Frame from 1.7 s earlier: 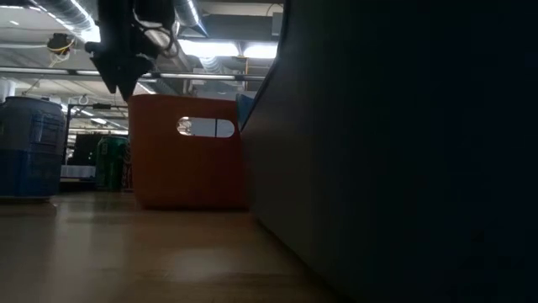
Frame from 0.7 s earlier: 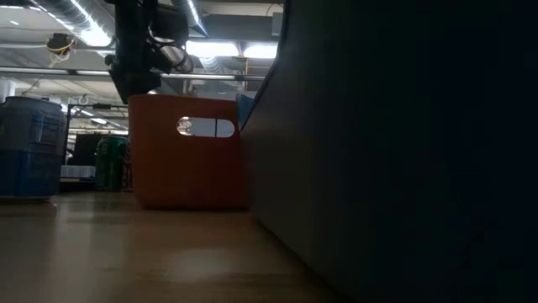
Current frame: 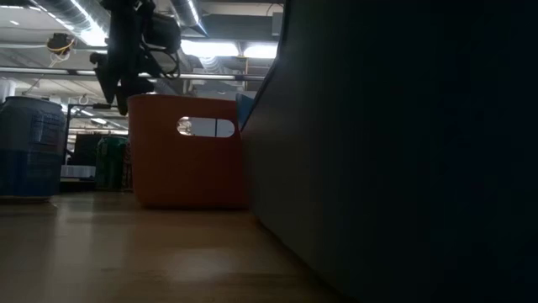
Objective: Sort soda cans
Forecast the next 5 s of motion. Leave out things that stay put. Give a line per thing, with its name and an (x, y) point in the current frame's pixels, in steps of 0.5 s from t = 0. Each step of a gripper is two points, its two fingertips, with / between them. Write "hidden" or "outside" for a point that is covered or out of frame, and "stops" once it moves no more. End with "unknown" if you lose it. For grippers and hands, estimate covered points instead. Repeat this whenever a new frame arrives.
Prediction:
robot's left gripper: (111, 103)/(123, 114) (110, 102)/(126, 116) (108, 107)/(123, 122) (109, 127)/(120, 140) (105, 134)/(116, 149) (118, 137)/(131, 151) (107, 138)/(118, 150) (119, 138)/(128, 151) (123, 126)/(130, 139) (122, 136)/(124, 149) (121, 142)/(118, 154)

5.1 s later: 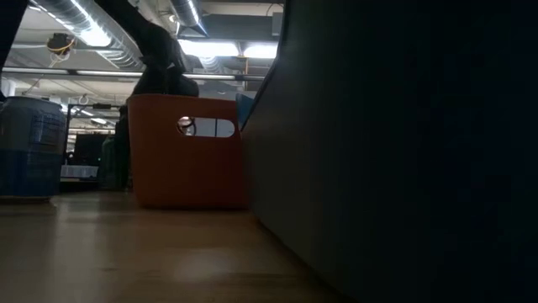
green soda can: (115, 163) (114, 163) (114, 163) (113, 163) (112, 163) (109, 162) (117, 148) (132, 123) (170, 99) (223, 75) (266, 57)
robot's left gripper: (120, 142)/(117, 153) (117, 140)/(115, 151) (117, 135)/(119, 148) (119, 142)/(122, 152) (113, 146)/(112, 154) (107, 145)/(108, 152) (106, 141)/(107, 147) (122, 110)/(125, 115) (142, 84)/(148, 87) (193, 70)/(201, 69) (252, 50)/(261, 41)
robot's right gripper: (354, 101)/(360, 106) (353, 100)/(359, 106) (353, 100)/(358, 106) (353, 100)/(358, 106) (353, 100)/(358, 106) (353, 100)/(360, 106) (358, 95)/(364, 102) (372, 67)/(379, 79) (374, 68)/(381, 80) (372, 70)/(379, 83) (364, 82)/(364, 83)

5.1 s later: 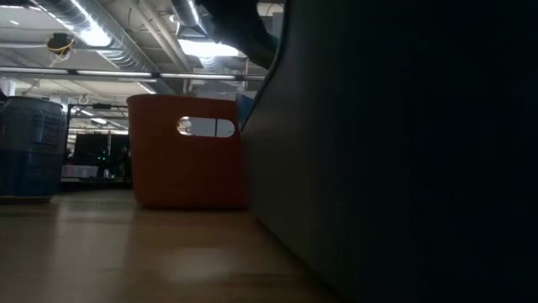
robot's left gripper: (259, 54)/(269, 43) (301, 52)/(315, 36) (310, 43)/(325, 27) (316, 54)/(332, 40) (315, 88)/(333, 79) (317, 107)/(337, 99) (318, 119)/(338, 114) (318, 133)/(337, 129) (318, 134)/(335, 135) (319, 144)/(336, 146) (317, 147)/(335, 150)
robot's right gripper: (366, 68)/(366, 69) (356, 30)/(356, 30) (358, 59)/(358, 59) (371, 79)/(371, 79) (393, 68)/(393, 68) (391, 72)/(391, 72) (391, 83)/(391, 83) (390, 81)/(390, 81) (386, 77)/(386, 77) stops

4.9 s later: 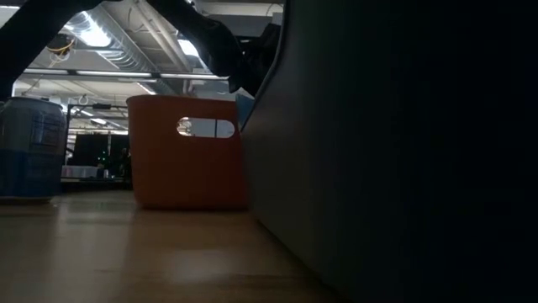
robot's left gripper: (317, 146)/(335, 149) (316, 147)/(335, 150) (315, 148)/(334, 150) (320, 148)/(338, 148) (316, 146)/(338, 147) (302, 93)/(321, 87) (263, 62)/(278, 50) (219, 45)/(232, 25) (200, 47)/(214, 26) (163, 49)/(174, 24) (109, 39)/(115, 13)

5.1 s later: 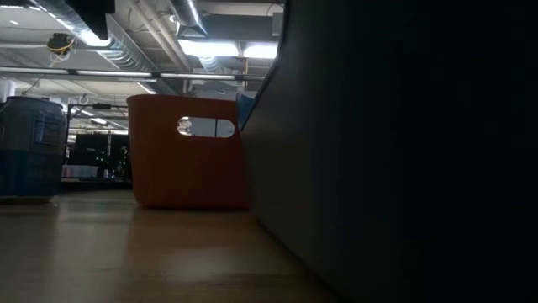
blue and white soda can: (29, 149) (29, 149) (29, 149) (29, 149) (29, 149) (31, 149) (66, 112) (115, 70) (158, 89) (182, 137) (192, 161)
robot's left gripper: (108, 41)/(115, 17) (83, 68)/(90, 57) (62, 102)/(60, 95) (51, 101)/(46, 97) (38, 122)/(28, 122) (34, 128)/(25, 129) (55, 94)/(53, 88) (107, 57)/(113, 46) (179, 64)/(188, 57) (188, 120)/(195, 121) (185, 140)/(191, 145)
robot's right gripper: (392, 85)/(392, 85) (392, 84)/(392, 84) (391, 83)/(391, 84) (394, 95)/(394, 95) (390, 91)/(390, 91) (390, 91)/(390, 91) (390, 90)/(390, 90) (389, 89)/(389, 89) (386, 87)/(386, 88) (383, 96)/(383, 96) (382, 103)/(382, 103)

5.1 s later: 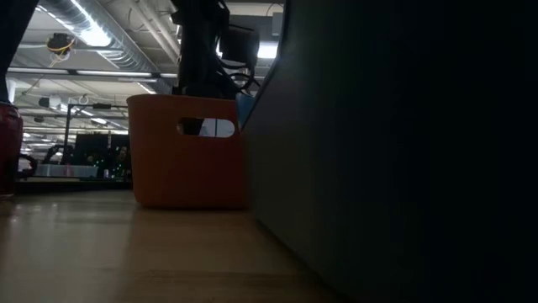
robot's left gripper: (185, 140)/(191, 145) (186, 140)/(192, 146) (192, 124)/(199, 128) (175, 84)/(184, 77) (145, 71)/(154, 57) (151, 70)/(159, 55) (154, 68)/(162, 53) (157, 66)/(164, 52) stops
robot's right gripper: (381, 103)/(381, 103) (381, 102)/(381, 102) (381, 102)/(381, 103) (362, 82)/(362, 82) (316, 55)/(316, 55) (279, 85)/(285, 88) (268, 115)/(285, 119) (264, 126)/(281, 131) (261, 134)/(280, 140) (264, 143)/(279, 147) (267, 132)/(280, 135)

